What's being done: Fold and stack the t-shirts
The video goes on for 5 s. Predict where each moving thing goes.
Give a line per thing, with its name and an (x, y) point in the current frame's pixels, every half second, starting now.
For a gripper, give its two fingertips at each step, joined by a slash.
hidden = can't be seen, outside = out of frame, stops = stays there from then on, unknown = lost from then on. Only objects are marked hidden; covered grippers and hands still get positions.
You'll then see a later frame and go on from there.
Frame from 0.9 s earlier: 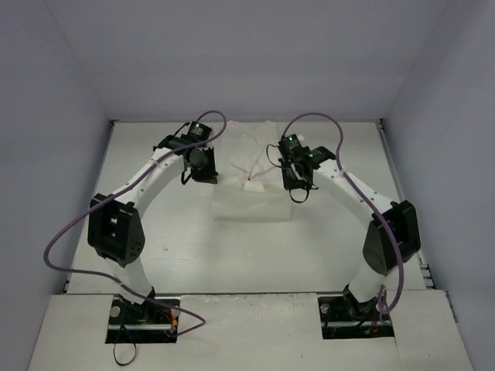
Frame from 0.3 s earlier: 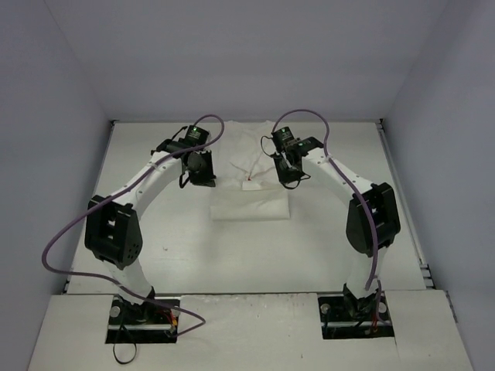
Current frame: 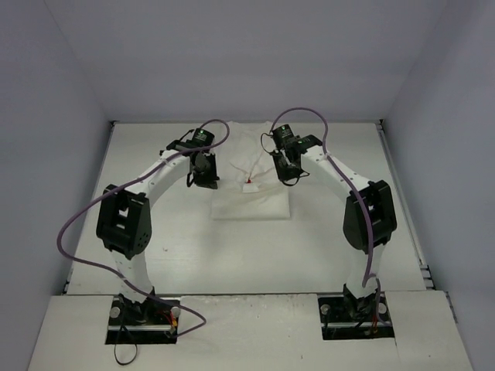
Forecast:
robot's left gripper: (213, 187)/(215, 187) (214, 181)/(216, 180) (207, 160)/(220, 156) (209, 182)/(215, 181) (220, 203)/(226, 202) (218, 206)/(225, 205) (207, 199)/(224, 196) (208, 212)/(223, 209) (216, 208)/(222, 206) (219, 208)/(221, 208) (211, 221)/(222, 218)
robot's right gripper: (283, 181)/(285, 180) (282, 180)/(284, 180) (280, 150)/(290, 148) (267, 171)/(268, 170) (252, 185)/(253, 184) (271, 140)/(276, 138) (289, 177)/(308, 177) (281, 198)/(299, 201) (277, 201)/(293, 203) (283, 204)/(285, 204) (284, 215)/(286, 215)

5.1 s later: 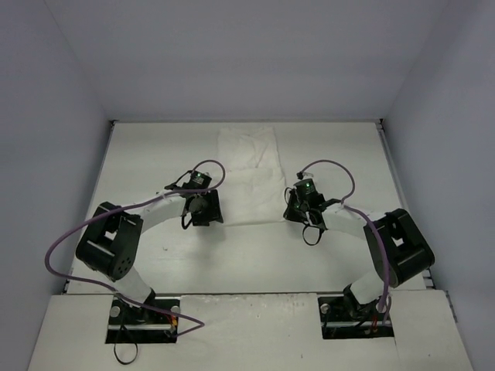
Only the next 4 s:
white t-shirt: (251, 178) (253, 180) (254, 185) (248, 201) (244, 196) (238, 185) stops
robot's left gripper: (208, 224)/(220, 221) (218, 226)/(231, 224) (223, 227)/(225, 227) (212, 253)/(214, 253) (205, 225)/(207, 225) (203, 167)/(205, 166) (194, 147)/(208, 144) (164, 149)/(183, 145) (83, 152)/(116, 145)
robot's right gripper: (285, 216)/(287, 216) (284, 219)/(286, 219) (284, 223)/(286, 223) (286, 242)/(289, 242) (282, 217)/(284, 217) (272, 166)/(274, 166) (265, 148)/(276, 148) (279, 151)/(296, 147) (372, 132)/(412, 143)

